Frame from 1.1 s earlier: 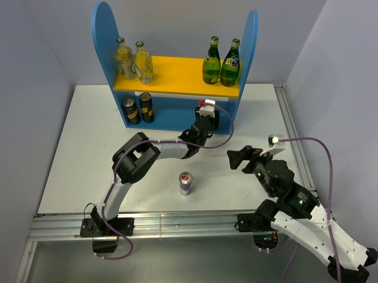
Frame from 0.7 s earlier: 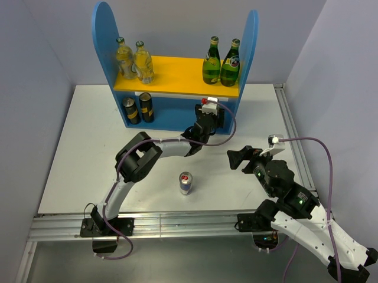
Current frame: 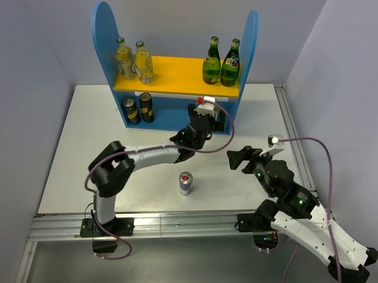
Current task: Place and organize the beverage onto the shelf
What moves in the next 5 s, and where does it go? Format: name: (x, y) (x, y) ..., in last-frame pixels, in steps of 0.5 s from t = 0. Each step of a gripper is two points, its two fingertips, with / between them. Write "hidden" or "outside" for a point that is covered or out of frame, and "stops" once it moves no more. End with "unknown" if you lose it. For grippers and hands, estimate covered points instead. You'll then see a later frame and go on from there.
blue and silver Red Bull can: (185, 183) (185, 183) (185, 183) (185, 183) hidden hidden hidden hidden hidden (202, 116) (202, 116)
robot's left gripper: (203, 110)/(223, 114) (174, 154)/(195, 161) (166, 185)/(185, 193) (177, 184)/(197, 191) (183, 171)/(194, 174) (186, 131)/(197, 133) (194, 116)/(205, 117) (196, 114)/(207, 115) (196, 111)/(211, 112) (190, 121)/(210, 123) (174, 149)/(199, 153)
robot's right gripper: (228, 150)/(246, 151) (227, 150)/(246, 151) (228, 150)/(246, 151) (227, 151)/(246, 152) (227, 151)/(246, 152) (227, 151)/(246, 152) (228, 152)/(246, 153) (228, 152)/(246, 153) (228, 151)/(246, 153) (228, 151)/(246, 153) (233, 143)/(250, 143)

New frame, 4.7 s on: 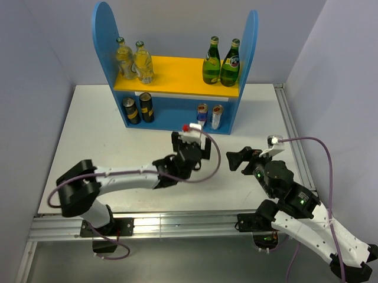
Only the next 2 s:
robot's left gripper: (185, 138)/(207, 141) (127, 134)/(150, 131) (103, 133)/(123, 130) (102, 132)/(125, 129) (101, 131)/(125, 127)
robot's right gripper: (227, 152)/(246, 153) (251, 130)/(267, 129) (250, 132)/(267, 129) stops

